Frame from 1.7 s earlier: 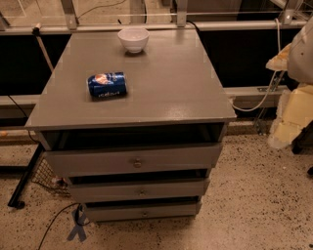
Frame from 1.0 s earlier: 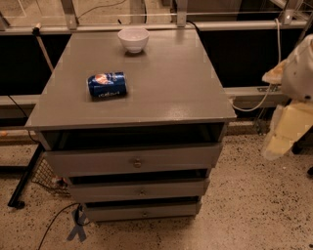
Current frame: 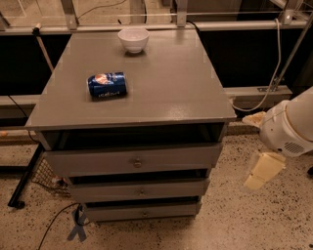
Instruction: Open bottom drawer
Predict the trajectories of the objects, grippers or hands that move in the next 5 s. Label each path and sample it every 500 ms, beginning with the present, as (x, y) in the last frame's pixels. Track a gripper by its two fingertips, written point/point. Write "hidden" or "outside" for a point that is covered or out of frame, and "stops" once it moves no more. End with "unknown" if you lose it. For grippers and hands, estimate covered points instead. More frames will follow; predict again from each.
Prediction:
robot gripper with yellow fingers: (243, 120)/(248, 189) (233, 138)/(234, 204) (223, 157)/(220, 220) (209, 171)/(204, 230) (201, 174)/(195, 231) (197, 179)/(192, 235) (188, 190)/(186, 243) (180, 199)/(179, 248) (177, 204)/(177, 248) (175, 209)/(176, 248) (173, 214)/(176, 248)

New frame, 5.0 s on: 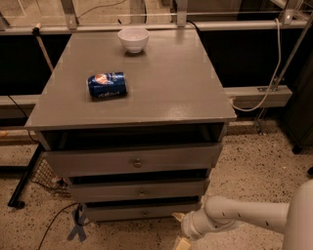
robot gripper with yellow fingers: (173, 214)/(176, 248) (173, 214)/(175, 248) (173, 213)/(175, 248) (172, 208)/(172, 247) (172, 203)/(170, 244) (172, 202)/(170, 242) (173, 201)/(171, 241) (171, 200)/(171, 241) (171, 200)/(171, 241) (170, 199)/(170, 239) (168, 199)/(170, 238)

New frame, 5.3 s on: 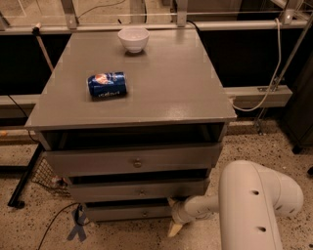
gray wooden drawer: (142, 210) (142, 210) (142, 210) (142, 210) (142, 210) (142, 212) (142, 212) (142, 213) (142, 215) (142, 217) (142, 219)
robot gripper with yellow fingers: (168, 198)/(169, 236) (168, 198)/(169, 234) (168, 198)/(170, 233) (167, 199)/(166, 223) (166, 200)/(165, 212) (166, 202)/(165, 214) (166, 203)/(165, 215) (166, 204)/(165, 216) (166, 208)/(165, 221) (166, 213)/(165, 226) (166, 217)/(165, 230)

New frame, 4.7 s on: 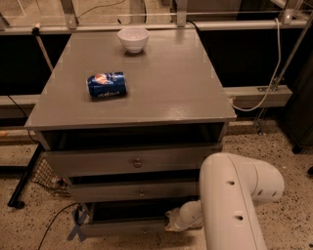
gray wooden drawer: (142, 218) (142, 220) (142, 222) (142, 223) (142, 225) (142, 227) (142, 228) stops
robot gripper with yellow fingers: (166, 214)/(165, 228) (166, 218)/(166, 232) (166, 222)/(166, 236) (166, 225)/(166, 239) (166, 229)/(166, 243) (166, 234)/(166, 245) (167, 238)/(167, 248) (167, 241)/(167, 248) (166, 242)/(167, 248) (165, 240)/(167, 248) (166, 233)/(168, 248)

